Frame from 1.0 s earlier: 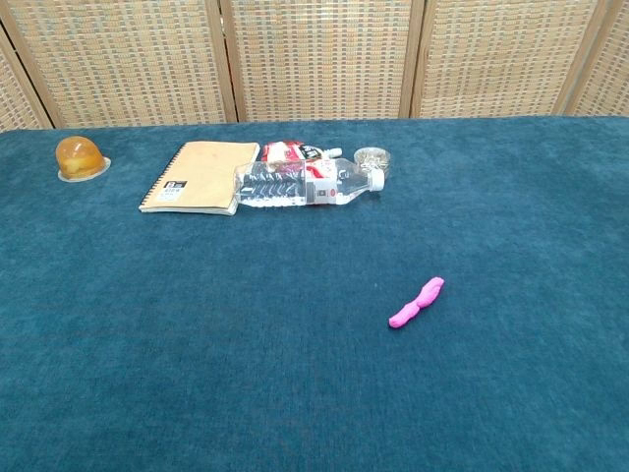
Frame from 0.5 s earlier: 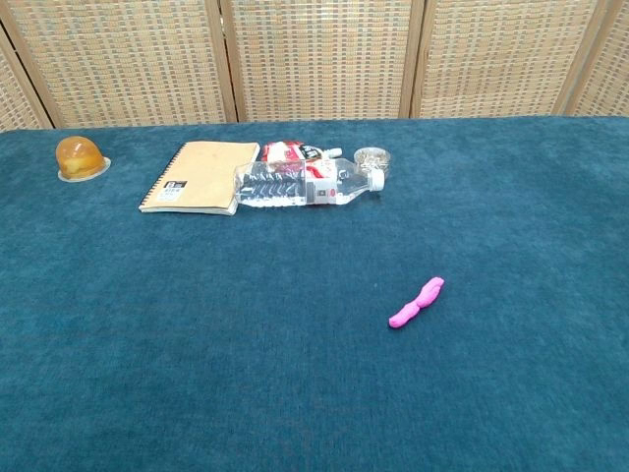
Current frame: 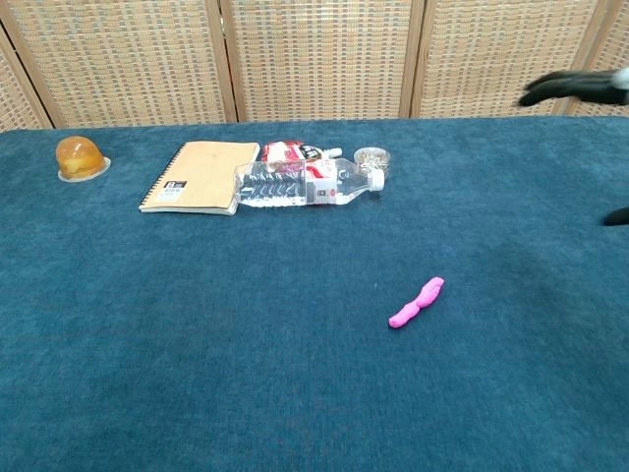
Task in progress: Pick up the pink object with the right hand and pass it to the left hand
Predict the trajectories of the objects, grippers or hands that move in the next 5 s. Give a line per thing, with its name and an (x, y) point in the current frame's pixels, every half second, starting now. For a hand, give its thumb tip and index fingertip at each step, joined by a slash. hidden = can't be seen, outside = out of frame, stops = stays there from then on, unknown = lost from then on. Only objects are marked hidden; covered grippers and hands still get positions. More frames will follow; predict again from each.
pink clay stick: (418, 303) (418, 303) (418, 303) (418, 303) (418, 303) (418, 303) (418, 304) (418, 300) (402, 271) (363, 217) (314, 167)
right robot hand: (604, 221)/(521, 102) (413, 254)/(362, 205) (420, 291)/(377, 260) (435, 305)/(400, 281) (435, 315)/(404, 294) (434, 313)/(413, 296) (429, 310)/(416, 299) (426, 305)/(417, 295) (410, 278)/(402, 266) (371, 227)/(366, 213) (322, 179)/(321, 163)

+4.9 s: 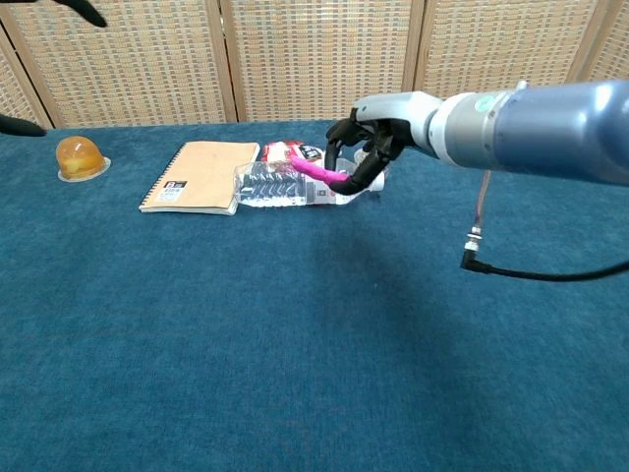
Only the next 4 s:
pink clay stick: (323, 174) (277, 141) (270, 143) (272, 146) (279, 149) (282, 151) stops
right robot hand: (332, 186)/(330, 170) (282, 153)/(283, 137) (274, 156)/(275, 140) (276, 159)/(278, 143) (282, 161)/(284, 145) (285, 163)/(287, 147) (288, 167)/(289, 150) stops
left robot hand: (43, 133)/(104, 25) (160, 133)/(221, 49) (211, 149)/(248, 89) (242, 148)/(264, 114) (259, 151)/(272, 130) (266, 154)/(276, 137) (272, 157)/(278, 141) (274, 160)/(276, 144) (275, 161)/(275, 146)

